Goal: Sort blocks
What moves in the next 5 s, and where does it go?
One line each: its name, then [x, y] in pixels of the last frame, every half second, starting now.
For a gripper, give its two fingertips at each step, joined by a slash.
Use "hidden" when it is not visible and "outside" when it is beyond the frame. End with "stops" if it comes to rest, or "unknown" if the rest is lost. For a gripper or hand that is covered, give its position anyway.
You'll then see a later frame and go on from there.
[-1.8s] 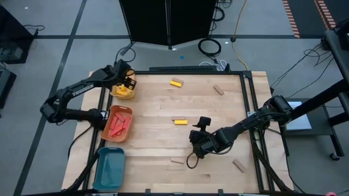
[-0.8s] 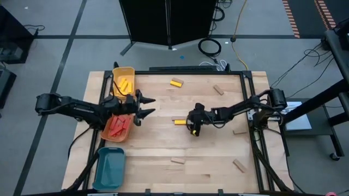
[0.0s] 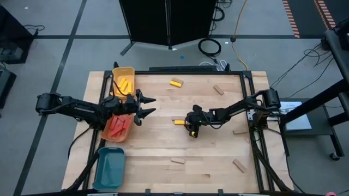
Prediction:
yellow block: [181, 122] [183, 119] [178, 122] [176, 121] [177, 117] [177, 117] [177, 118] [177, 116] [165, 102] [148, 86] hidden
robot's left gripper: [156, 100]/[156, 109] [156, 103]/[156, 111] [163, 109]/[162, 118] [178, 119]/[175, 128] [177, 116]/[175, 125] [176, 115]/[175, 124] [176, 117]/[175, 121] [176, 117]/[175, 121] [171, 99]/[173, 102] [134, 79]/[137, 81] [120, 75]/[123, 77]
robot's right gripper: [185, 124]/[186, 120] [187, 122]/[187, 119] [182, 124]/[182, 121] [179, 125]/[179, 121] [180, 121]/[180, 117] [180, 121]/[180, 117] [180, 122]/[181, 116] [180, 124]/[181, 117] [182, 126]/[183, 120] stops

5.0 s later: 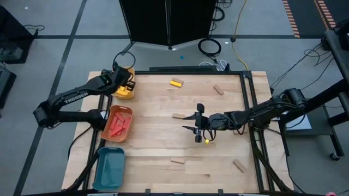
robot's left gripper: [120, 75]/[123, 77] [120, 76]/[126, 79] [126, 73]/[133, 77] [157, 94]/[160, 101] [157, 97]/[160, 104] stops
robot's right gripper: [182, 126]/[183, 119] [182, 126]/[183, 119] [182, 125]/[183, 119] [184, 117]/[185, 111] [182, 95]/[185, 91] [175, 86]/[178, 82] [179, 84]/[179, 84] stops

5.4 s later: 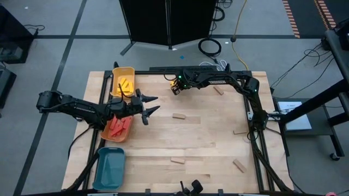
robot's right gripper: [178, 84]/[178, 84] [181, 87]/[181, 87] [182, 92]/[182, 92] [176, 86]/[176, 86] [178, 83]/[178, 83] [178, 85]/[178, 85] [178, 81]/[178, 81] [177, 83]/[177, 83] [179, 85]/[179, 85] [171, 82]/[171, 82] [170, 86]/[170, 86]

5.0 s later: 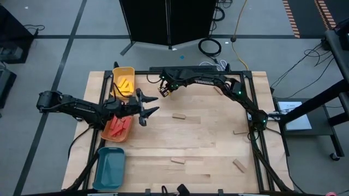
robot's left gripper: [158, 99]/[159, 107] [158, 100]/[159, 109] [156, 103]/[156, 112] [156, 105]/[156, 114] [157, 103]/[158, 111] [162, 94]/[166, 99] [170, 87]/[175, 92] [171, 86]/[175, 90] [168, 84]/[173, 88] [169, 87]/[172, 90] [165, 90]/[167, 92]
robot's right gripper: [170, 86]/[170, 86] [171, 87]/[171, 87] [168, 91]/[168, 91] [168, 88]/[168, 88] [171, 83]/[171, 83] [210, 80]/[210, 80] [213, 97]/[213, 97] stops

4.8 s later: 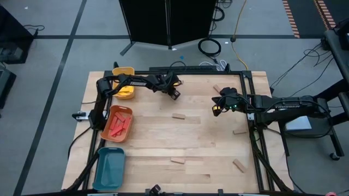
robot's left gripper: [169, 88]/[171, 90] [152, 85]/[154, 88] [123, 83]/[127, 85] [122, 83]/[127, 84] [126, 83]/[132, 86] [149, 80]/[153, 86] [170, 101]/[171, 109] [177, 111]/[177, 118] [178, 112]/[178, 119] [177, 115]/[177, 121] [176, 116]/[176, 119]
robot's right gripper: [212, 99]/[212, 99] [212, 100]/[212, 100] [211, 101]/[211, 101] [208, 98]/[208, 98] [208, 98]/[208, 98] [206, 99]/[206, 99] [206, 98]/[206, 98] [201, 108]/[201, 108] [198, 109]/[198, 109] stops

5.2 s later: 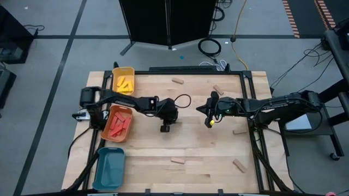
plain wooden block: [176, 120] [166, 130] hidden hidden hidden hidden [109, 161] stops
robot's left gripper: [175, 118]/[175, 121] [151, 137]/[151, 141] [119, 155]/[120, 159] [111, 157]/[113, 161] [109, 152]/[111, 158] [123, 145]/[124, 151] [159, 137]/[159, 144] [163, 120]/[163, 127] [162, 109]/[162, 115] stops
robot's right gripper: [196, 109]/[196, 109] [194, 107]/[194, 107] [193, 105]/[193, 105] [192, 105]/[192, 105] [192, 105]/[192, 105] [192, 105]/[192, 105] [193, 106]/[193, 106] [201, 101]/[201, 101] [218, 86]/[218, 86] [217, 92]/[221, 90] [217, 93]/[222, 90]

